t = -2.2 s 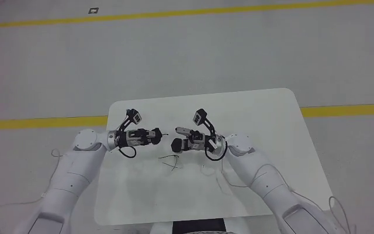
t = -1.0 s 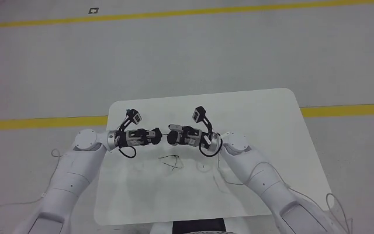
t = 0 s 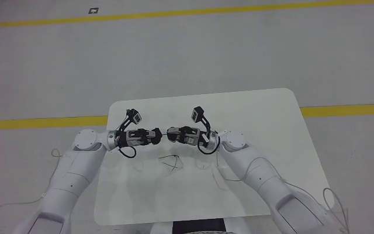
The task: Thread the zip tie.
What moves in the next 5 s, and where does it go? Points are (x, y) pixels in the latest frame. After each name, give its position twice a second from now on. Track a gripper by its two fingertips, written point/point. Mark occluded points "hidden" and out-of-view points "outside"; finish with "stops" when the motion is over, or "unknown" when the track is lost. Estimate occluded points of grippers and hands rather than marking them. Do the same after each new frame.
robot's left gripper: (162, 135)/(162, 134) (162, 135)/(162, 134) (162, 135)/(162, 134) (162, 135)/(162, 134) (162, 135)/(162, 134) (162, 135)/(162, 134) (162, 135)/(162, 134) (162, 135)/(162, 134) (162, 135)/(162, 134) (160, 141)/(155, 127) (161, 142)/(156, 129)

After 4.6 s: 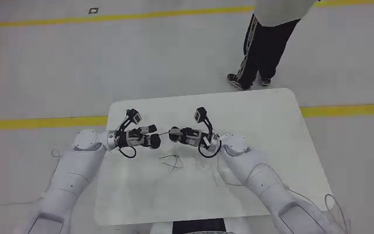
robot's left gripper: (160, 142)/(155, 127) (160, 142)/(156, 129) (164, 144)/(158, 130) (163, 140)/(159, 128) (165, 139)/(163, 132) (166, 137)/(165, 134) (166, 136)/(166, 135) (165, 135)/(165, 135) stops
robot's right gripper: (169, 131)/(169, 131) (170, 127)/(170, 128) (167, 129)/(167, 129) (166, 132)/(166, 133) (166, 133)/(166, 133) (166, 133)/(166, 133) (165, 133)/(165, 133) (165, 134)/(165, 134) (164, 135)/(164, 135) (165, 134)/(165, 134) (170, 125)/(170, 140)

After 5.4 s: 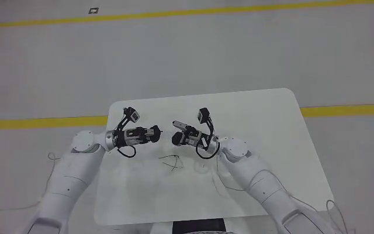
black zip tie: (154, 133) (148, 134) (146, 135) (146, 136) (146, 136) (144, 136) (141, 135) (138, 133) stops
robot's left gripper: (161, 132)/(161, 132) (154, 132)/(154, 132) (152, 135)/(152, 135) (152, 135)/(152, 135) (152, 135)/(152, 135) (153, 135)/(152, 135) (148, 133)/(148, 133) (145, 132)/(144, 131) stops
robot's right gripper: (175, 121)/(173, 138) (175, 121)/(173, 138) (175, 121)/(173, 138) (169, 125)/(174, 140) (160, 139)/(179, 152) (160, 144)/(181, 155) (155, 146)/(178, 153) (154, 148)/(178, 153) (151, 157)/(177, 157) (158, 155)/(175, 155) (160, 155)/(176, 153)

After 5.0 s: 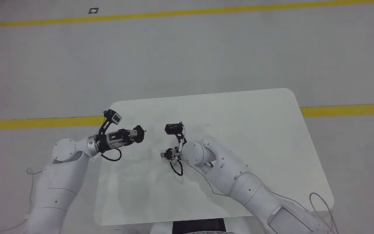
robot's right gripper: (160, 155)/(176, 153) (159, 158)/(176, 155) (163, 162)/(178, 159) (168, 160)/(183, 157) (172, 160)/(187, 157) (172, 160)/(186, 156) (174, 158)/(186, 156) (175, 159)/(185, 157) (176, 159)/(185, 157) (181, 158)/(181, 157) (179, 156)/(179, 156)

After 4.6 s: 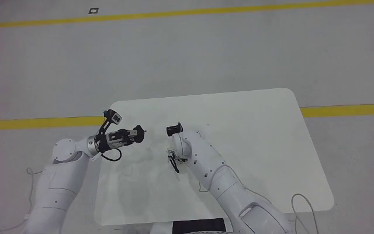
black zip tie: (138, 133) (138, 133) (138, 133) (138, 133) (144, 137) (148, 138) stops
looped black zip ties: hidden hidden hidden (176, 145) (175, 131) (171, 127) (167, 126) (163, 125) (160, 126) stops
robot's left gripper: (145, 132)/(144, 131) (145, 132)/(144, 131) (145, 132)/(144, 131) (145, 132)/(144, 131) (150, 135)/(150, 135) (153, 136)/(153, 136) stops
robot's right gripper: (181, 157)/(181, 157) (179, 156)/(179, 156) (175, 146)/(176, 146) (175, 145)/(175, 145) (174, 130)/(175, 130) (169, 122)/(169, 122) (163, 120)/(163, 120) (160, 122)/(160, 122) stops

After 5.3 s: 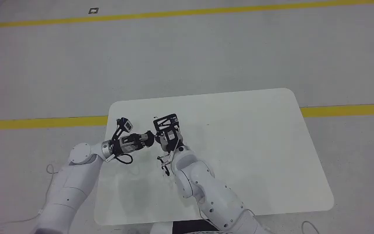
robot's right gripper: (159, 122)/(159, 122) (158, 122)/(158, 122) (157, 122)/(158, 122) (157, 122)/(158, 122) (157, 123)/(157, 123) (154, 124)/(155, 124) (153, 124)/(153, 124) (151, 124)/(152, 124) (156, 123)/(156, 123) stops

